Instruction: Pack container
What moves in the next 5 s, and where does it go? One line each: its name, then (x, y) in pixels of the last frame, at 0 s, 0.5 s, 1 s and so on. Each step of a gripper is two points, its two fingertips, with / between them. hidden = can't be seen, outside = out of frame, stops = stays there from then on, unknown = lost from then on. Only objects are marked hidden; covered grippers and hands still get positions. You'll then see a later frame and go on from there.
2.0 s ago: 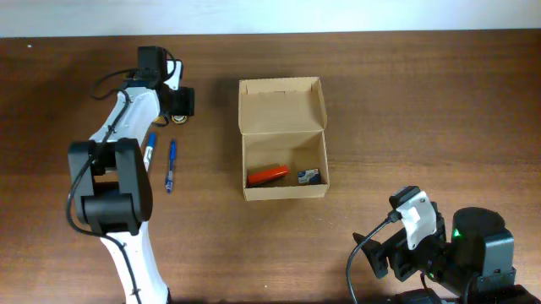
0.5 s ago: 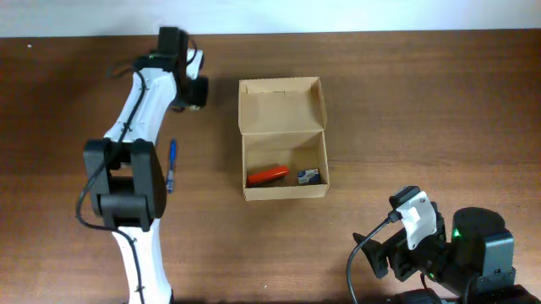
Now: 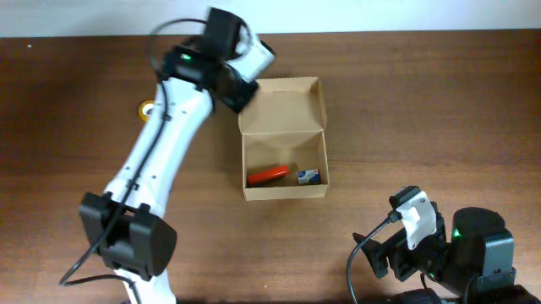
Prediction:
black correction tape dispenser: hidden (278, 132) (276, 140) (273, 149) (270, 153) (267, 155) stops
robot's left gripper: (240, 88)/(254, 99) (273, 134)/(278, 149) (272, 150)/(276, 164) (267, 153)/(271, 167) (267, 153)/(271, 168) (266, 152)/(272, 169) (271, 133)/(275, 143) (189, 85)/(197, 93) (134, 93)/(157, 104) (131, 90)/(167, 102) (138, 99)/(172, 108)

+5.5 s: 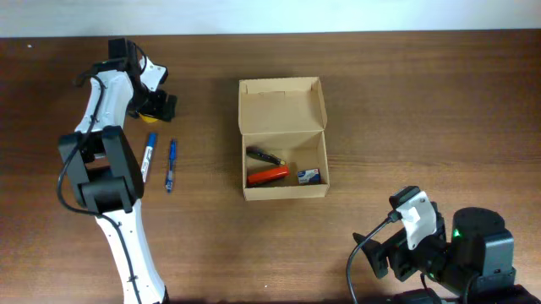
yellow tape roll: (150, 111) (152, 112) (155, 105) hidden hidden hidden hidden hidden (307, 156) stops
robot's left gripper: (142, 108)/(175, 116) (150, 111)/(166, 113) (150, 105)/(167, 107) (220, 71)/(236, 82) (283, 124)/(295, 139) (304, 138)/(313, 154) (310, 141)/(320, 157) (310, 138)/(319, 154) (308, 135)/(321, 156) (301, 135)/(315, 155) (224, 108)/(246, 123)

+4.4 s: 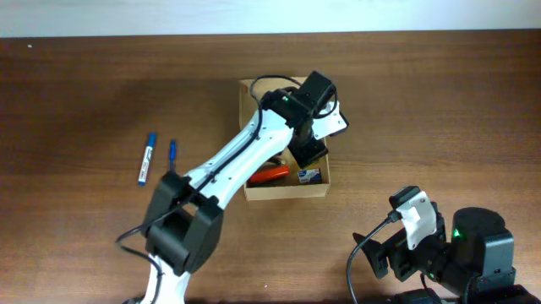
robot's left gripper: (302, 139)/(315, 160) (232, 105)/(254, 121) (210, 119)/(232, 132) (174, 125)/(201, 137) (128, 140)/(163, 150) (145, 157)/(176, 165) (162, 168)/(187, 174) (165, 161)/(186, 164) (171, 166)/(183, 168) (170, 167)/(180, 168) (174, 167)/(175, 167)

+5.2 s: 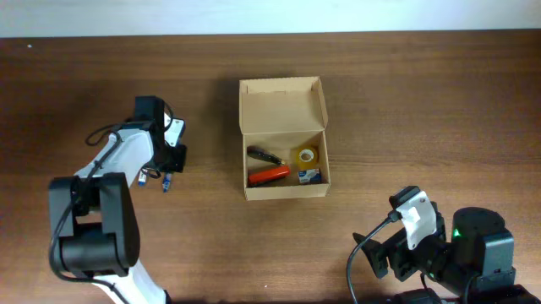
blue pen: (170, 165) hidden hidden hidden hidden hidden (281, 167) stops
robot's left gripper: (174, 167)/(175, 167) (185, 148)/(186, 148) (247, 111)/(248, 112) (288, 145)/(289, 146) (287, 159)/(287, 160) (282, 150)/(284, 168) (238, 103)/(249, 120) (150, 112)/(169, 123) (129, 142)/(148, 148) (139, 147)/(156, 152) (146, 149)/(158, 153)

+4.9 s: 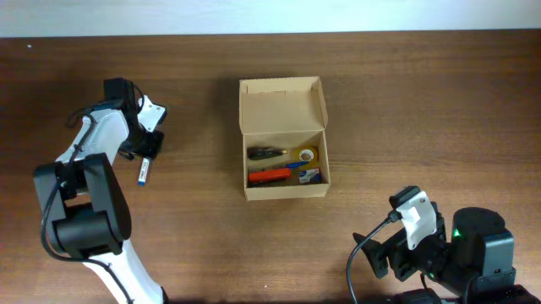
white marker with blue cap: (147, 159) (147, 159) (159, 153) (170, 148) hidden hidden (279, 159) stops
robot's left gripper: (146, 150)/(158, 153) (150, 150)/(161, 153) (157, 150)/(160, 151) (176, 138)/(178, 139) (270, 110)/(271, 113) (294, 150)/(294, 153) (294, 158)/(294, 162) (290, 149)/(295, 175) (301, 108)/(311, 121) (240, 73)/(242, 75) (219, 78)/(219, 78)
robot's right gripper: (356, 235)/(394, 207) (356, 235)/(394, 207) (356, 235)/(394, 207) (356, 235)/(394, 207) (356, 235)/(394, 207) (356, 235)/(394, 207) (356, 235)/(394, 207) (356, 235)/(394, 207) (356, 235)/(394, 207) (355, 228)/(393, 198) (363, 139)/(363, 139)

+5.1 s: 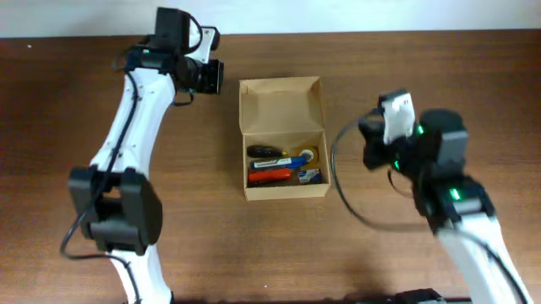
cardboard box with hinged lid: (284, 139) (284, 139) (284, 138) (284, 136) (286, 149) (286, 163) stops
robot's left gripper: (221, 82)/(221, 82) (230, 95)/(230, 95) (249, 103)/(249, 103) (257, 86)/(257, 86) (248, 88)/(248, 88) (253, 127)/(253, 127) (250, 127)/(250, 127) (250, 125)/(250, 125) (254, 169)/(254, 169) (255, 179)/(255, 179) (250, 165)/(250, 165)
robot's right gripper: (361, 122)/(361, 122) (344, 102)/(344, 102) (314, 105)/(314, 105) (312, 94)/(312, 94) (314, 90)/(314, 90) (313, 104)/(313, 104) (319, 90)/(319, 90) (343, 127)/(343, 127) (325, 166)/(325, 166) (324, 174)/(324, 174) (329, 146)/(329, 146)

